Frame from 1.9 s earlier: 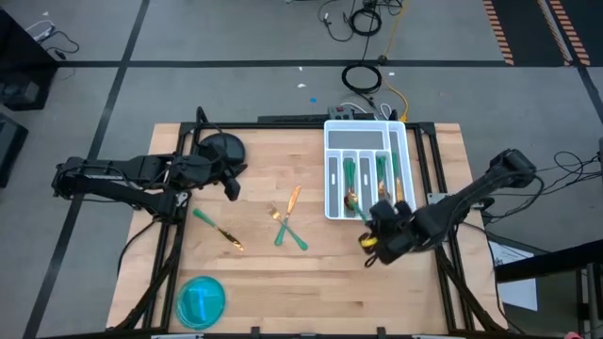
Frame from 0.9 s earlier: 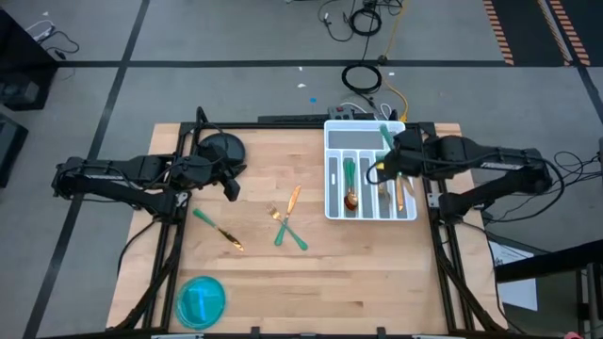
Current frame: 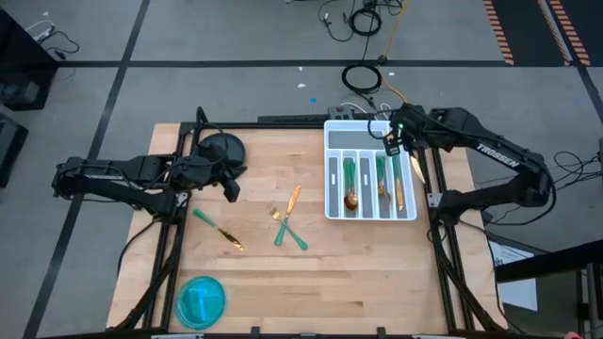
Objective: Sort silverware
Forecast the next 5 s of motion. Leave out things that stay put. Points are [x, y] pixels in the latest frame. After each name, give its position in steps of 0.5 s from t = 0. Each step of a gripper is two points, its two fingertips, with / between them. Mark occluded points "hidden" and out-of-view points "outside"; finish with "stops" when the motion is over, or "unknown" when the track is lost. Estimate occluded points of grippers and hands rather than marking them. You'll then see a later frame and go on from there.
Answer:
green-handled gold knife: [407, 151] [404, 160] [399, 172] [399, 178] [399, 179] [399, 179] stops
robot's right gripper: [405, 139]/[405, 139] [398, 153]/[398, 153] [395, 165]/[395, 165] [396, 169]/[396, 169] [398, 166]/[398, 166] [396, 167]/[396, 167] [396, 173]/[396, 173] [397, 173]/[397, 173] [396, 175]/[396, 175] [395, 174]/[399, 174] [385, 158]/[391, 157]

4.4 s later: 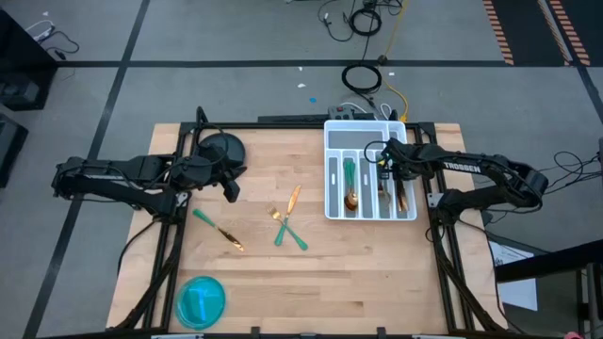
green-handled gold fork: [287, 228] [287, 228] [287, 228] [287, 228] [287, 228] [287, 228] [287, 228] [290, 227] [291, 220] [310, 190] [339, 163]
robot's left gripper: [243, 162]/[247, 167] [243, 162]/[247, 167] [256, 193]/[257, 199] [281, 211]/[280, 218] [288, 218]/[285, 223] [281, 217]/[279, 222] [286, 217]/[283, 222] [282, 221]/[280, 224] [281, 220]/[281, 221] [296, 197]/[296, 197] [330, 159]/[331, 159]
robot's right gripper: [396, 174]/[399, 174] [389, 166]/[396, 166] [372, 141]/[377, 137] [371, 154]/[375, 147] [372, 164]/[375, 157] [373, 168]/[376, 161] [373, 168]/[376, 161] [374, 169]/[376, 162] [374, 169]/[376, 162] [379, 165]/[382, 160] [404, 160]/[406, 156]

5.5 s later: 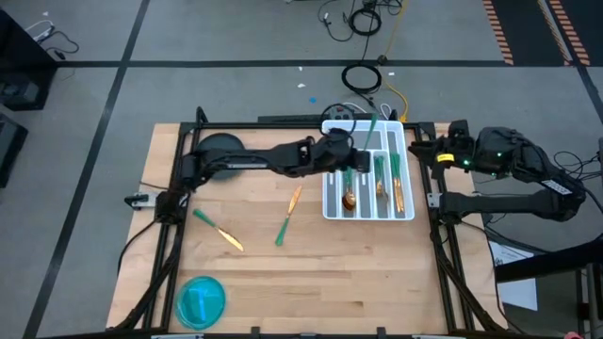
green-handled gold fork: [366, 146] [383, 153] [379, 160] [378, 159] [375, 157] [371, 157] [375, 157] [379, 156] [384, 155] [388, 152] [391, 154]
robot's left gripper: [364, 154]/[364, 154] [385, 157]/[385, 157] [379, 159]/[380, 159] [380, 175]/[380, 175] [371, 162]/[372, 162] [373, 164]/[373, 164] [376, 162]/[376, 162] [386, 167]/[386, 167] [389, 166]/[389, 166] [387, 161]/[388, 162] [366, 173]/[372, 179]
robot's right gripper: [407, 148]/[409, 144] [406, 146]/[409, 142] [409, 154]/[413, 150] [406, 144]/[412, 141] [382, 140]/[388, 138] [371, 139]/[376, 137] [388, 144]/[392, 140] [385, 154]/[387, 146] [379, 152]/[380, 147] [381, 140]/[381, 140] [387, 144]/[387, 144]

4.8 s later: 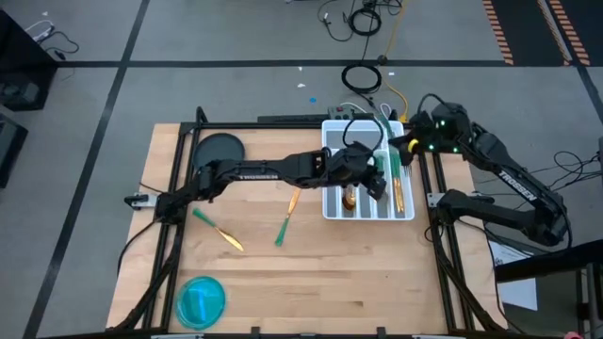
green-handled gold fork: [393, 149] [388, 162] [386, 163] [383, 164] [381, 166] [381, 166] [381, 163] [384, 162] [388, 162] [392, 161] [385, 173]
robot's left gripper: [378, 169]/[384, 173] [335, 155]/[342, 163] [318, 144]/[325, 153] [337, 132]/[338, 145] [172, 41]/[170, 58] [170, 97]/[168, 109] [232, 134]/[235, 141] stops
robot's right gripper: [387, 142]/[387, 142] [380, 154]/[380, 154] [375, 160]/[375, 160] [374, 156]/[374, 156] [375, 156]/[375, 156] [375, 156]/[375, 156] [375, 153]/[375, 153] [376, 166]/[376, 166] [375, 163]/[375, 163] [385, 154]/[385, 154] [379, 170]/[379, 170]

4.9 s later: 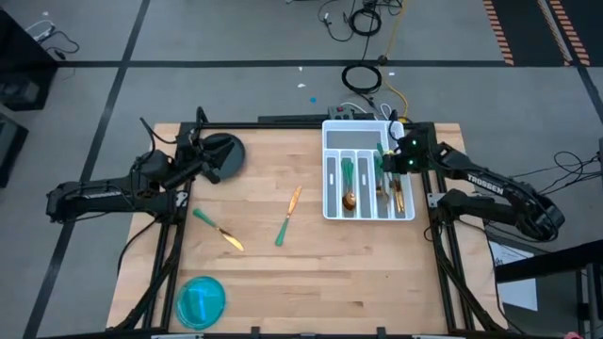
green-handled gold knife: [398, 184] [398, 184] [398, 184] [386, 186] [383, 186] [383, 186] [383, 186] [383, 186] [383, 186] [385, 185] [389, 185]
green-handled gold fork: [385, 172] [384, 175] [382, 176] [377, 178] [375, 173] [376, 170] [376, 156] [375, 147] [377, 146] [378, 152] [378, 163]
white cutlery tray: [366, 170] [366, 170] [366, 170] [356, 172] [351, 172] [351, 172] [351, 172] [351, 172] [351, 172] [353, 173] [357, 173]
robot's left gripper: [232, 138]/[235, 143] [232, 138]/[235, 143] [232, 138]/[235, 143] [232, 138]/[235, 143] [233, 139]/[236, 143] [244, 144]/[247, 147] [270, 159]/[273, 160] [298, 180]/[303, 181] [304, 187]/[310, 188] [324, 187]/[329, 188] [327, 179]/[332, 181]
robot's right gripper: [379, 166]/[379, 166] [376, 169]/[376, 169] [375, 171]/[375, 171] [369, 175]/[369, 175] [366, 167]/[366, 167] [367, 164]/[367, 164] [368, 147]/[368, 147] [366, 139]/[366, 139] [369, 140]/[369, 140] [371, 145]/[371, 145] [375, 163]/[375, 163]

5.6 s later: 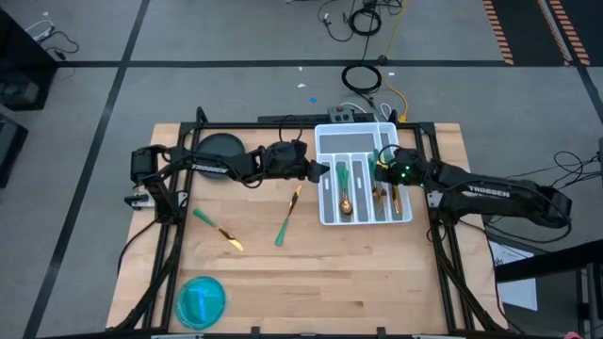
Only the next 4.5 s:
green-handled gold fork: [378, 176] [374, 180] [365, 184] [361, 186] [361, 186] [361, 186] [361, 186] [361, 186] [362, 185] [369, 177]
robot's left gripper: [325, 167]/[330, 168] [325, 168]/[330, 169] [325, 168]/[330, 170] [327, 169]/[331, 170] [330, 167]/[333, 169] [317, 147]/[319, 150] [314, 144]/[316, 147] stops
robot's right gripper: [373, 172]/[373, 172] [370, 173]/[370, 173] [370, 173]/[372, 173] [376, 174]/[380, 172] [363, 180]/[369, 174] [355, 186]/[363, 182] [355, 191]/[363, 186] [359, 194]/[363, 192] [362, 193]/[362, 193] [362, 186]/[362, 186]

